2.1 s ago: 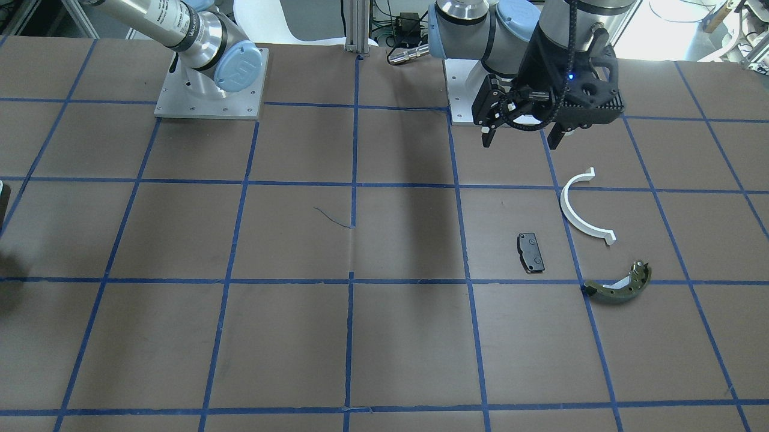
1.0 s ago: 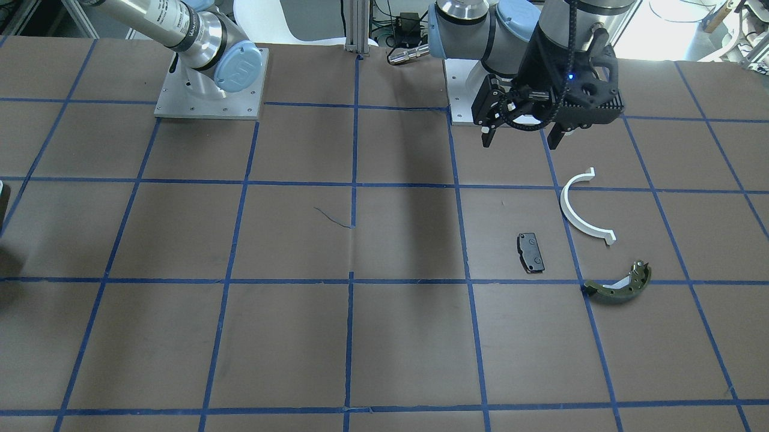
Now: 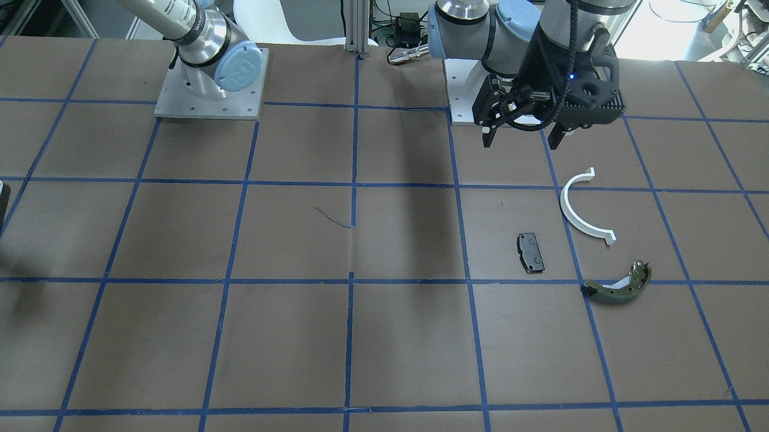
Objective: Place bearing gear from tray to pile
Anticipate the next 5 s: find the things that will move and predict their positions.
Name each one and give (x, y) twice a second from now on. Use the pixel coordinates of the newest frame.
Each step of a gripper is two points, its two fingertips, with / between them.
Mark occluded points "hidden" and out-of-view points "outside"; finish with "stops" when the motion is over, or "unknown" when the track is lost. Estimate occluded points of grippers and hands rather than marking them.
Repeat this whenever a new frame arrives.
robot's left gripper: (547, 147)/(487, 145) (547, 147)/(487, 145) (547, 146)/(487, 145) (546, 146)/(486, 145) (546, 146)/(486, 145) (547, 146)/(486, 145) (547, 147)/(487, 145) (553, 149)/(494, 148) (541, 180)/(487, 180) (472, 223)/(423, 224) (412, 233)/(366, 235)
robot's right gripper: outside outside (57, 288)/(43, 289) (199, 298)/(186, 298) (297, 278)/(285, 278) (349, 271)/(338, 272) (370, 264)/(342, 266) (323, 273)/(275, 275) (172, 280)/(117, 281) (39, 258)/outside outside

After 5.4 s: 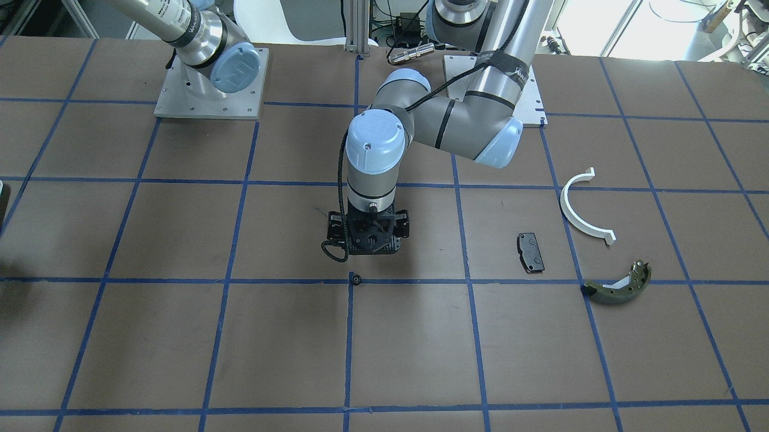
robot's left gripper: (389, 245)/(345, 246) (376, 267)/(333, 266) (371, 278)/(329, 277) (368, 281)/(334, 279) (370, 286)/(341, 284) (363, 288)/(352, 287) (386, 295)/(375, 294) (475, 279)/(464, 278) (554, 259)/(543, 258) (573, 252)/(562, 251) (573, 254)/(553, 252)
robot's right gripper: outside outside outside outside outside outside (46, 304)/(30, 307) (167, 307)/(152, 310) (285, 285)/(272, 288) (354, 259)/(342, 262) (371, 256)/(354, 262)

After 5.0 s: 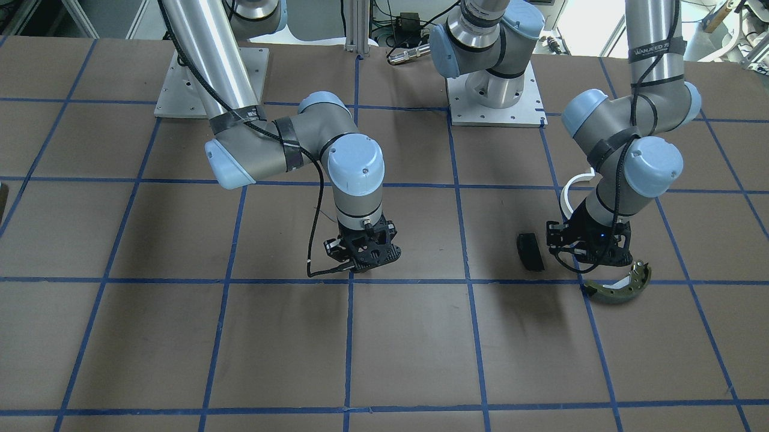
robot's left gripper: (573, 254)/(553, 252) (585, 255)/(543, 251) (541, 254)/(498, 253) (455, 251)/(411, 251) (398, 257)/(356, 258) (380, 272)/(339, 272) (378, 277)/(349, 277) (370, 276)/(358, 276) (379, 280)/(369, 279) (443, 276)/(432, 275) (506, 255)/(495, 253)
robot's right gripper: (370, 256)/(355, 261) (370, 255)/(327, 268) (265, 259)/(213, 266) (181, 205)/(124, 204) (174, 157)/(115, 153) (183, 160)/(123, 154) stops

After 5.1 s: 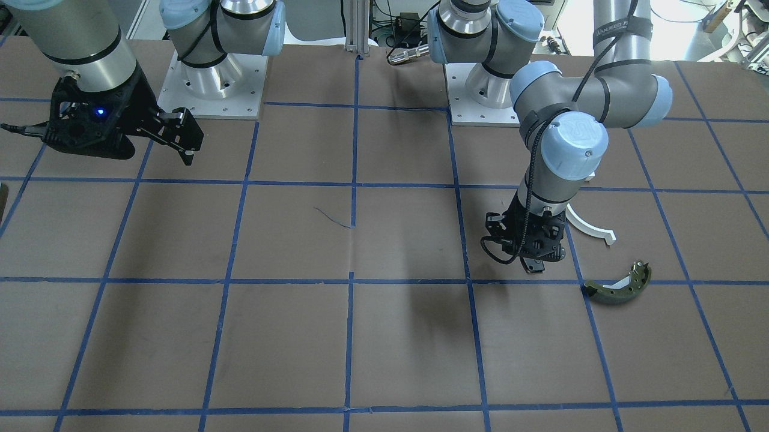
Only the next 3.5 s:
robot's left gripper: (515, 250)/(504, 249) (545, 231)/(534, 231) (564, 219)/(554, 219) (557, 224)/(548, 223) (561, 229)/(543, 228) (575, 223)/(535, 221) (562, 203)/(516, 202) (550, 156)/(495, 154)
robot's right gripper: (188, 161)/(129, 154) (189, 160)/(129, 153) (190, 160)/(131, 154) (191, 161)/(132, 154) (191, 159)/(132, 153) (191, 159)/(132, 153) (189, 157)/(129, 151) (205, 142)/(146, 139)

